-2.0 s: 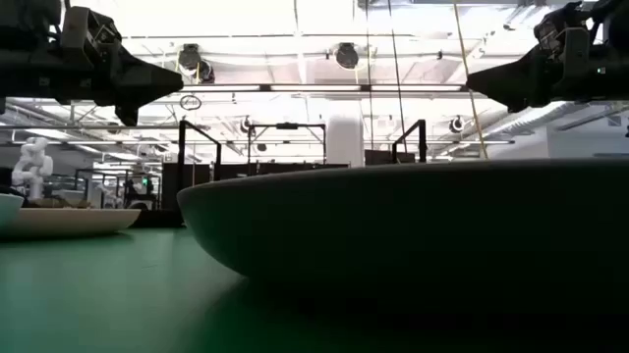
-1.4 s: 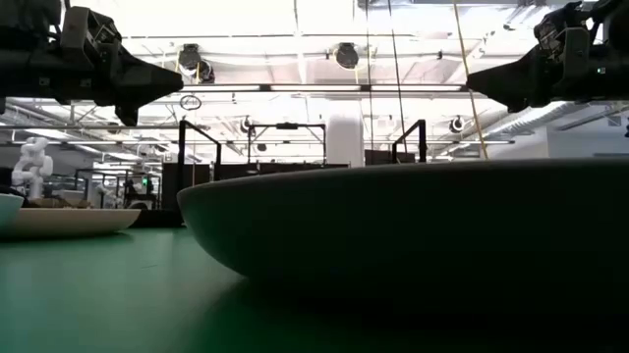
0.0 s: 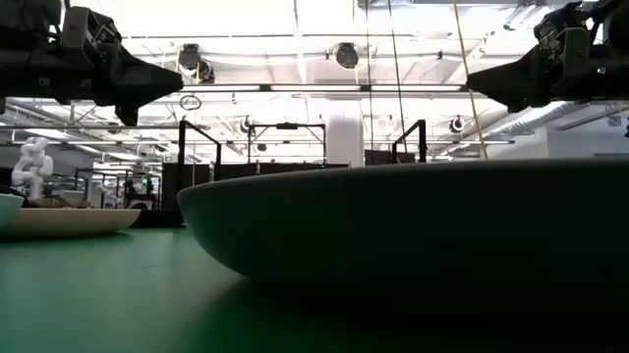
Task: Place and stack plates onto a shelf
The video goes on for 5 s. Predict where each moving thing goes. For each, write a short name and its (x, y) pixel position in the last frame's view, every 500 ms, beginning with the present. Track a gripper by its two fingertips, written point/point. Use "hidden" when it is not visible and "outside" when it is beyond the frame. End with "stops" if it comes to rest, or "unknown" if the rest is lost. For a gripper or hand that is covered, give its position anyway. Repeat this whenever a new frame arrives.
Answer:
robot's right gripper: (474, 90)/(470, 94) (474, 90)/(470, 94) (474, 90)/(470, 94) (474, 90)/(470, 94) (474, 90)/(470, 94) (474, 83)/(470, 88) (471, 71)/(468, 78) (445, 79)/(441, 82) (428, 97)/(422, 97) (407, 117)/(399, 114) (398, 164)/(384, 154)

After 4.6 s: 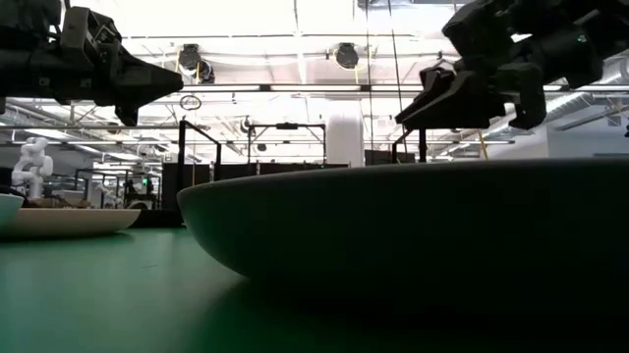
white plate: hidden hidden hidden hidden hidden (328, 86) (336, 106) (348, 128) hidden hidden hidden
robot's right gripper: (402, 120)/(393, 117) (401, 184)/(386, 171) (393, 224)/(375, 204) (384, 230)/(375, 220) (365, 163)/(364, 163) (343, 66)/(343, 66) (339, 99)/(339, 99) (344, 145)/(344, 145) (343, 190)/(343, 190) (337, 183)/(338, 181) (332, 69)/(332, 74)

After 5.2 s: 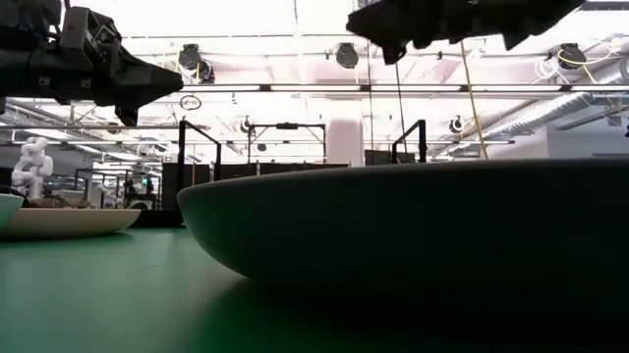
black plate: (147, 219) (147, 219) (147, 219) (147, 219) (147, 219) (147, 219) (149, 218) (145, 194) (137, 155) (129, 116) (264, 59)
black metal shelf: (303, 174) (303, 174) (303, 174) (303, 174) (303, 174) (303, 174) (311, 174) (316, 174) stops
robot's left gripper: (183, 82)/(181, 77) (182, 60)/(180, 53) (191, 55)/(192, 52) (168, 142)/(170, 144) (137, 181)/(141, 193) (134, 194)/(139, 205) (130, 212)/(134, 225) (127, 223)/(128, 230) (110, 203)/(110, 203) (153, 108)/(154, 109) (273, 52)/(273, 52)
robot's right gripper: (351, 12)/(347, 20) (374, 2)/(367, 10) outside outside/(380, 0) outside outside outside outside outside outside outside

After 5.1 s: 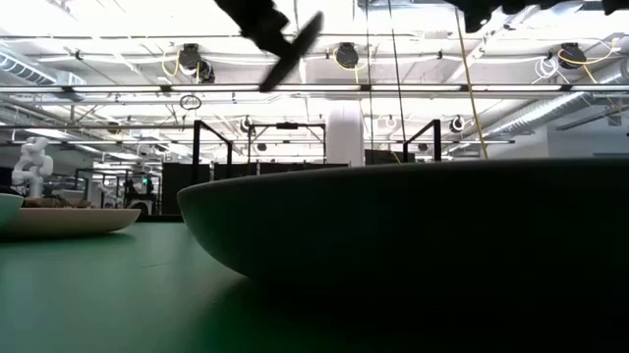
black plate: (292, 52) (356, 116) (363, 139) (370, 162) hidden hidden hidden hidden hidden hidden hidden
robot's left gripper: (296, 60)/(297, 60) (348, 128)/(348, 129) (349, 162)/(349, 162) (351, 162)/(350, 166) (346, 164)/(346, 168) (342, 135)/(343, 145) (304, 23)/(308, 22) (250, 9)/outside (239, 47)/(242, 38) (238, 70)/(243, 61) (238, 69)/(243, 61)
robot's right gripper: outside outside outside outside outside outside outside (450, 37)/(446, 43) (476, 148)/(473, 151) (479, 197)/(479, 196) (478, 209)/(479, 206)

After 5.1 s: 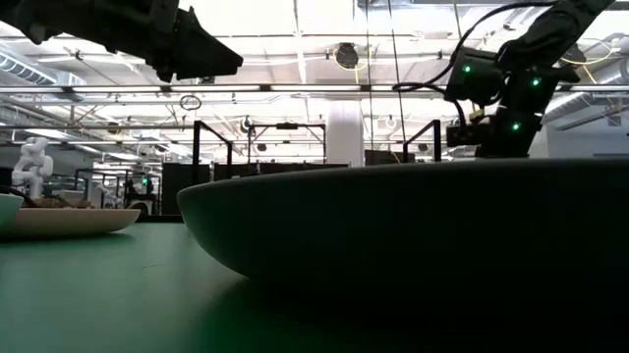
dark grey plate: hidden hidden hidden (437, 100) (379, 106) (358, 149) (359, 165) hidden hidden hidden hidden
robot's right gripper: (477, 212)/(478, 209) (484, 226)/(485, 225) (477, 191)/(477, 191) (439, 100)/(439, 100) (370, 86)/(370, 86) (350, 156)/(351, 156) (355, 165)/(356, 164) (351, 167)/(353, 165) (372, 85)/(371, 85) outside/(448, 7) outside/(451, 16)

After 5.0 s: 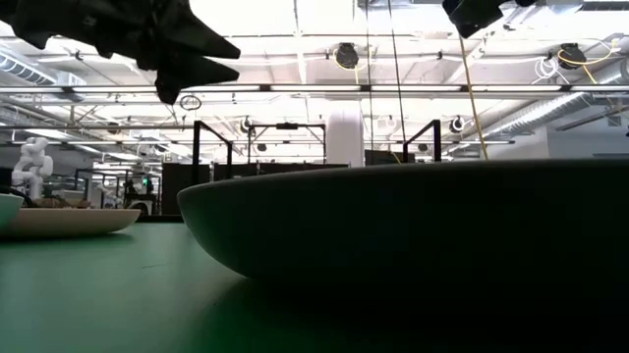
pink plate: (61, 223) (61, 223) (61, 223) (61, 223) (62, 218) (64, 213) (119, 176) (253, 91) (324, 99) (360, 140) (368, 161)
robot's left gripper: (239, 74)/(239, 53) (156, 127)/(156, 119) (121, 190)/(121, 194) (116, 216)/(119, 224) (82, 213)/(94, 222) (98, 221)/(106, 229) (88, 216)/(88, 216) (249, 81)/(249, 81) (335, 82)/(335, 82) (350, 147)/(350, 148) (352, 151)/(351, 156)
robot's right gripper: outside/(451, 16) (475, 4)/(454, 20) (485, 18)/(464, 34) (495, 30)/(473, 45) (495, 30)/(473, 45) (495, 30)/(473, 45) (491, 25)/(469, 41) (477, 2)/(456, 19) outside outside outside

